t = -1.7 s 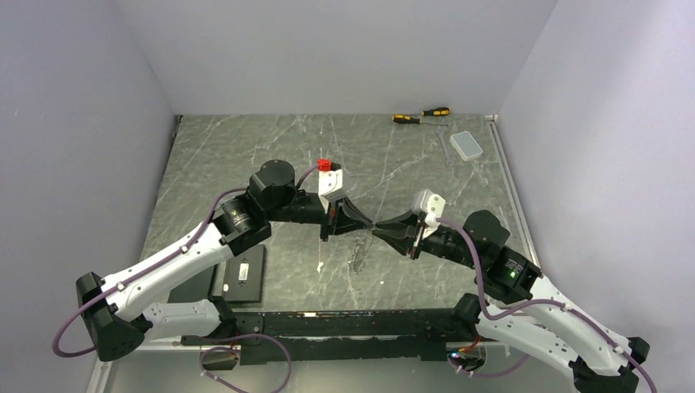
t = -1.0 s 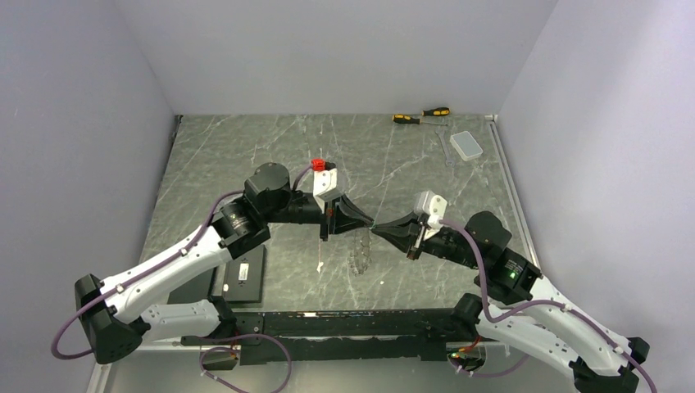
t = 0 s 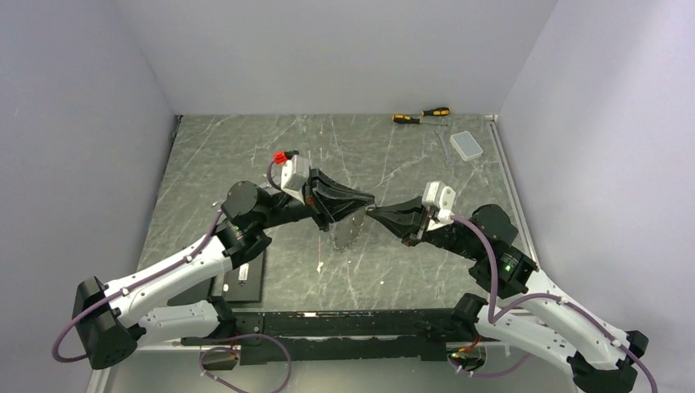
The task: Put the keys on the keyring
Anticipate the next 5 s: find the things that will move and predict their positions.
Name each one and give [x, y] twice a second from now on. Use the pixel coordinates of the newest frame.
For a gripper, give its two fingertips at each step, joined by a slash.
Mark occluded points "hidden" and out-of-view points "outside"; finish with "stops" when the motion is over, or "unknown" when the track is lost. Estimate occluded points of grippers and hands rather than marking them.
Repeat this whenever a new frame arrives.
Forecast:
large metal keyring plate: [347, 227] [350, 221] [352, 217] [353, 220] [350, 223] [345, 226] [356, 240] [366, 254] [366, 257] stops
key with green tag: [368, 211] [365, 205] [364, 204] [366, 212] [364, 215] [363, 216] [371, 228] [372, 240] [372, 244] [371, 243] hidden
robot's left gripper: [374, 198]/[374, 198] [368, 184]/[368, 184] [367, 189]/[367, 189] [366, 189]/[366, 189] [365, 193]/[365, 193] [365, 195]/[365, 195] [354, 202]/[357, 229] [355, 229]/[355, 243] [364, 229]/[364, 238] [365, 234]/[365, 243] [367, 234]/[366, 243]
robot's right gripper: [366, 209]/[366, 209] [361, 197]/[362, 196] [372, 223]/[379, 206] [365, 216]/[371, 203] [361, 204]/[365, 198] [363, 203]/[363, 202] [368, 220]/[368, 219] [371, 234]/[371, 233] [371, 236]/[371, 236] stops

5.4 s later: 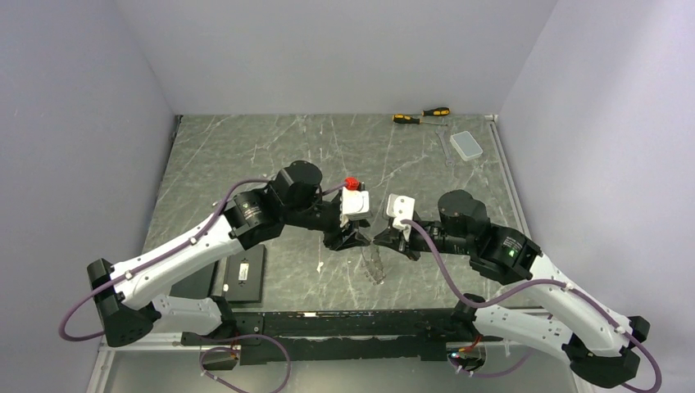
large metal keyring plate: [372, 259] [371, 258] [370, 256] [368, 254] [368, 253] [370, 255] [367, 246] [365, 249] [364, 242] [360, 239] [361, 234]
key with green tag: hidden hidden [374, 242] [375, 243] [376, 242] [376, 239] [369, 233] [368, 231] [370, 230] [369, 232] [368, 226]
robot's left gripper: [370, 227]/[370, 244] [372, 225]/[371, 252] [371, 233]/[371, 246] [373, 233]/[373, 239] [374, 233]/[374, 238] [374, 234]/[374, 234] [370, 226]/[370, 226] [368, 221]/[368, 221] [369, 221]/[369, 221] [368, 221]/[368, 221] [367, 211]/[367, 211]
robot's right gripper: [374, 239]/[374, 239] [374, 235]/[374, 235] [374, 233]/[374, 233] [373, 234]/[373, 234] [374, 235]/[374, 235] [375, 234]/[376, 233] [376, 234]/[381, 219] [376, 228]/[380, 218] [373, 225]/[374, 221] [372, 224]/[372, 224] [371, 220]/[371, 219]

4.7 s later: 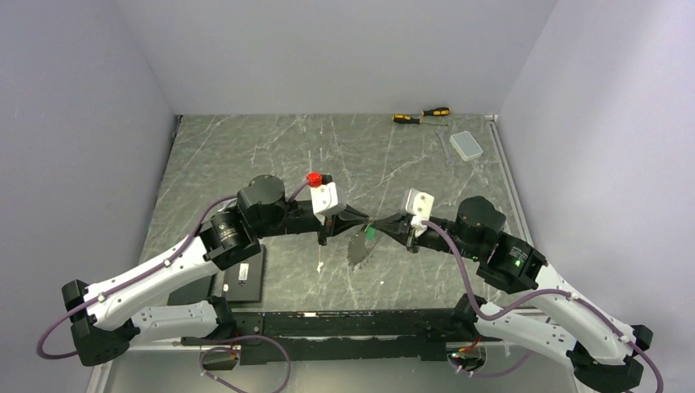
large metal keyring plate: [362, 244] [361, 225] [362, 215] [359, 222] [354, 241] [350, 260] [354, 263] [352, 255] [358, 239] [364, 228] [368, 225]
key with green tag: [370, 232] [366, 221] [365, 215] [364, 224] [364, 241] [364, 256] [365, 257] [367, 252] [373, 237] [378, 221] hidden
robot's left gripper: [368, 218]/[368, 218] [366, 202]/[366, 202] [363, 195]/[363, 195] [366, 208]/[366, 208] [364, 230]/[364, 230] [359, 245]/[359, 245] [361, 250]/[361, 250] [361, 248]/[361, 248] [374, 215]/[374, 215] [376, 203]/[376, 203] [374, 202]/[374, 202]
robot's right gripper: [372, 223]/[372, 223] [369, 215]/[369, 214] [365, 207]/[365, 207] [366, 213]/[366, 212] [365, 236]/[365, 236] [366, 248]/[366, 248] [367, 253]/[367, 252] [366, 251]/[366, 250] [375, 221]/[375, 220] [382, 212]/[382, 212] [383, 209]/[383, 209]

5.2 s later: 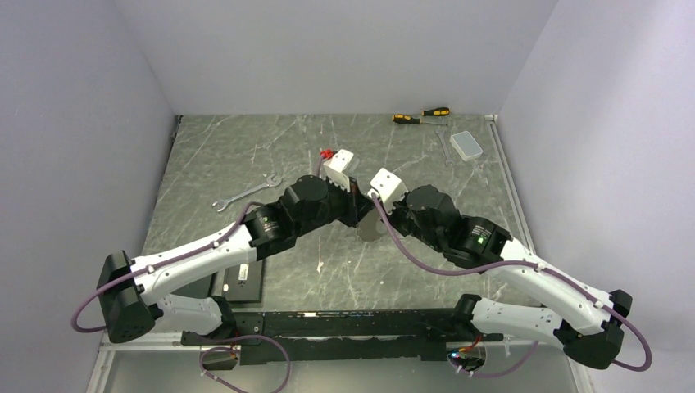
large metal keyring plate: [371, 223] [372, 223] [370, 270] [373, 287] [372, 288] [372, 289] [372, 288] [373, 273] [372, 264] [362, 268] [347, 276]
key with green tag: hidden hidden [381, 265] [383, 281] [383, 281] [383, 279] [382, 276] [379, 265] [377, 253] [366, 256] [358, 262]
robot's left gripper: [376, 203]/[376, 203] [367, 208]/[371, 212] [357, 231]/[359, 252] [369, 251]/[363, 270] [379, 263]/[370, 278] [383, 270]/[377, 280] [379, 274]/[379, 274] [377, 260]/[377, 260] [372, 244]/[372, 244] [362, 251]/[362, 251] [355, 260]/[355, 260]
robot's right gripper: [388, 205]/[388, 205] [389, 209]/[389, 208] [380, 256]/[380, 256] [382, 280]/[382, 280] [382, 277]/[382, 277] [382, 274]/[381, 274] [382, 273]/[382, 273] [383, 256]/[383, 255] [381, 232]/[381, 231] [377, 246]/[383, 223] [368, 273]/[368, 246]

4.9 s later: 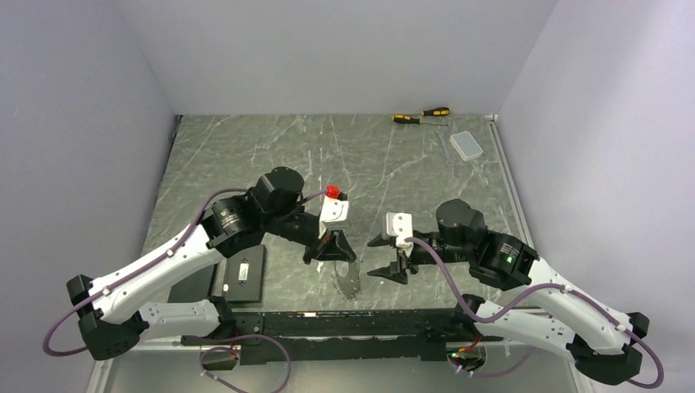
large metal keyring plate: [346, 276] [352, 276] [355, 278] [352, 278] [350, 279] [351, 273] [358, 270] [358, 283] [348, 276] [349, 278] [352, 272]
robot's right gripper: [368, 272]/[368, 245] [364, 268]/[364, 251] [361, 264]/[361, 256] [361, 267]/[360, 251] [364, 274]/[361, 251] [371, 256]/[377, 240] [361, 258]/[366, 241] [364, 273]/[365, 247] [374, 266]/[380, 244] [361, 276]/[363, 253] [357, 275]/[358, 256]

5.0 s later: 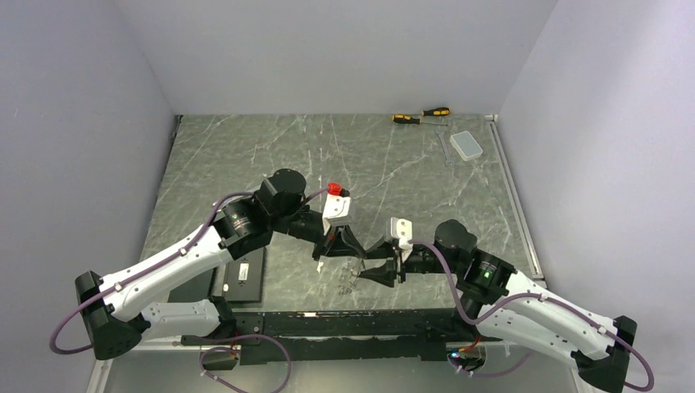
large metal keyring plate: [352, 271] [357, 271] [365, 258] [350, 240] [318, 226] [313, 214] [328, 208] [336, 207] stops
key with green tag: [363, 262] [367, 259] [373, 240] hidden hidden hidden hidden hidden hidden [377, 202] [377, 202]
robot's left gripper: [364, 254]/[364, 254] [365, 254]/[365, 254] [365, 244]/[363, 261] [340, 222]/[348, 258] [280, 196]/[306, 221] [229, 188]/[266, 205] [235, 190]/[271, 207] [238, 190]/[273, 208] [242, 189]/[277, 208] [265, 191]/[294, 213] [256, 178]/[286, 184]
robot's right gripper: [357, 273]/[358, 257] [360, 258]/[360, 257] [372, 238]/[372, 237] [376, 219]/[376, 219] [337, 201]/[337, 200] [336, 196]/[336, 196] [369, 207]/[369, 206] [381, 213]/[395, 195] [391, 209]/[417, 192] [401, 178]/[434, 177] [413, 192]/[445, 194]

